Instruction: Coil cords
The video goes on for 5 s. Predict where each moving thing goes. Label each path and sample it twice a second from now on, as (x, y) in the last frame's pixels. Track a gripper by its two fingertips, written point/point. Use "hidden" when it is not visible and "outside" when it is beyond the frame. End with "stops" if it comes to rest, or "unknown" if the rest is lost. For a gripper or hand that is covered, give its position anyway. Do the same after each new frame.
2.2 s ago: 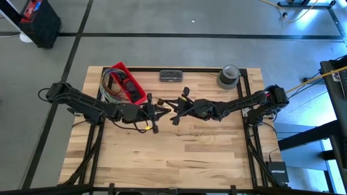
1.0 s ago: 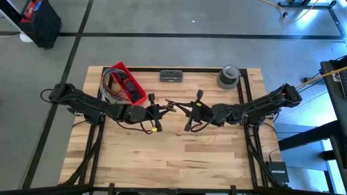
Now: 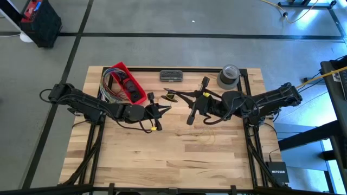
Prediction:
small black wire spool: (170, 95) (175, 109) (175, 109) (170, 104) (164, 99) (167, 92) (175, 81) (181, 71) (185, 64) (185, 67) (183, 73)
robot's left gripper: (171, 108)/(171, 108) (163, 103)/(163, 104) (161, 106)/(161, 107) (166, 110)/(166, 111) (169, 109)/(169, 109) (169, 108)/(170, 108) (169, 108)/(169, 108) (168, 108)/(168, 108) (165, 108)/(165, 108) (163, 109)/(163, 109) (160, 106)/(161, 111)
robot's right gripper: (177, 93)/(177, 93) (179, 107)/(179, 107) (180, 105)/(180, 105) (168, 101)/(169, 101) (165, 96)/(165, 96) (173, 89)/(173, 89) (182, 77)/(182, 76) (189, 66)/(189, 65) (194, 60)/(194, 60) (191, 65)/(191, 65) (190, 70)/(190, 69)

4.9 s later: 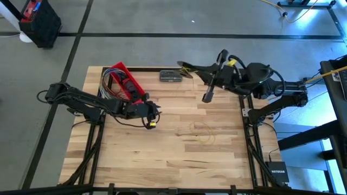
small black wire spool: (185, 69) (176, 87) (175, 102) (174, 109) (173, 110) (173, 110) (172, 111) (170, 111) (172, 107) (172, 99) (162, 100)
robot's left gripper: (161, 107)/(161, 111) (162, 109)/(163, 114) (174, 111)/(175, 116) (180, 112)/(180, 117) (180, 114)/(181, 114) (174, 108)/(174, 109) (156, 106)/(156, 106) (153, 103)/(153, 103) (153, 101)/(153, 101) (160, 110)/(160, 110) (166, 110)/(166, 110)
robot's right gripper: (191, 67)/(191, 67) (179, 85)/(179, 85) (179, 101)/(179, 101) (178, 105)/(178, 104) (178, 106)/(178, 106) (178, 108)/(178, 108) (176, 108)/(176, 107) (174, 107)/(175, 107) (175, 107)/(175, 107) (175, 97)/(175, 97) (165, 98)/(165, 98)

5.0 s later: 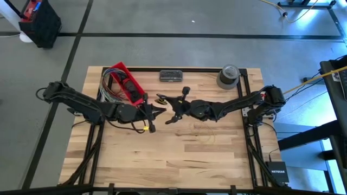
small black wire spool: (162, 100) (161, 99) (162, 100) (162, 101) (162, 102) (160, 103) (160, 106) (162, 112) (162, 107) (160, 103) (160, 101)
robot's left gripper: (166, 110)/(166, 110) (168, 108)/(168, 108) (168, 108)/(168, 109) (170, 113)/(170, 114) (173, 112)/(174, 118) (171, 112)/(171, 116) (168, 112)/(168, 113) (153, 105)/(153, 105) (157, 115)/(157, 116) (169, 114)/(169, 114) (170, 112)/(170, 112)
robot's right gripper: (165, 98)/(165, 98) (165, 96)/(165, 96) (171, 89)/(171, 89) (174, 91)/(174, 90) (165, 100)/(165, 99) (165, 101)/(165, 100) (165, 101)/(165, 101) (165, 114)/(165, 114) (166, 103)/(167, 102) (164, 102)/(164, 102) (165, 100)/(165, 100)

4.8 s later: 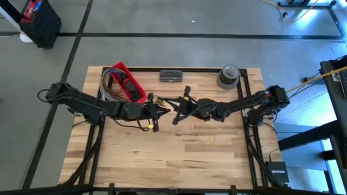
small black wire spool: (160, 101) (161, 100) (159, 99) (159, 104) (167, 114) (170, 112) (171, 106) (166, 111) (166, 106) (166, 105) (162, 104)
robot's left gripper: (170, 111)/(170, 111) (170, 111)/(170, 111) (170, 112)/(170, 112) (168, 111)/(168, 111) (162, 107)/(162, 107) (156, 107)/(156, 107) (163, 118)/(163, 118) (171, 117)/(171, 117) (173, 112)/(173, 112) stops
robot's right gripper: (164, 100)/(164, 100) (166, 97)/(166, 96) (165, 96)/(165, 95) (164, 100)/(164, 100) (169, 113)/(169, 113) (175, 113)/(175, 112) (175, 103)/(175, 103) (169, 108)/(169, 107) (168, 104)/(168, 104) (168, 104)/(168, 103) (164, 103)/(164, 102)

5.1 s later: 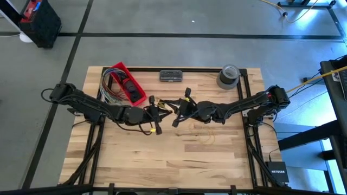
small black wire spool: (161, 104) (163, 101) (163, 96) (163, 94) (163, 97) (164, 102) (165, 106) (163, 102) (167, 95) (168, 94) (167, 99)
robot's left gripper: (172, 110)/(172, 110) (172, 109)/(172, 109) (172, 109)/(172, 109) (171, 109)/(171, 109) (162, 102)/(163, 102) (153, 103)/(153, 103) (156, 109)/(157, 109) (163, 113)/(163, 113) (157, 112)/(158, 112) (152, 101)/(152, 101) (142, 101)/(142, 102)
robot's right gripper: (164, 103)/(164, 102) (167, 97)/(167, 97) (168, 91)/(168, 91) (168, 88)/(168, 87) (168, 102)/(168, 102) (172, 105)/(172, 104) (170, 105)/(170, 104) (164, 99)/(164, 99) (170, 92)/(170, 92) (170, 92)/(171, 92) (168, 94)/(168, 94)

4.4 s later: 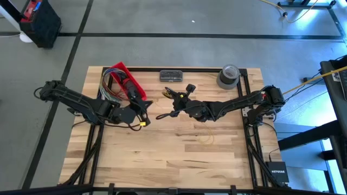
small black wire spool: (168, 93) (167, 98) (166, 102) (164, 107) (162, 104) (159, 102) (164, 99) (172, 96) (180, 95) (185, 92) (185, 92)
robot's left gripper: (153, 101)/(153, 101) (145, 101)/(145, 101) (146, 107)/(146, 107) (147, 107)/(147, 107) (158, 113)/(158, 113) (168, 112)/(168, 113) (168, 108)/(168, 109) (168, 109)/(168, 110) (163, 113)/(163, 113) (159, 116)/(159, 117) (163, 115)/(163, 120)
robot's right gripper: (171, 92)/(171, 91) (169, 93)/(169, 93) (163, 102)/(163, 102) (165, 105)/(165, 105) (165, 101)/(165, 100) (162, 100)/(162, 99) (165, 93)/(165, 93) (182, 89)/(182, 88) (190, 90)/(190, 90) stops

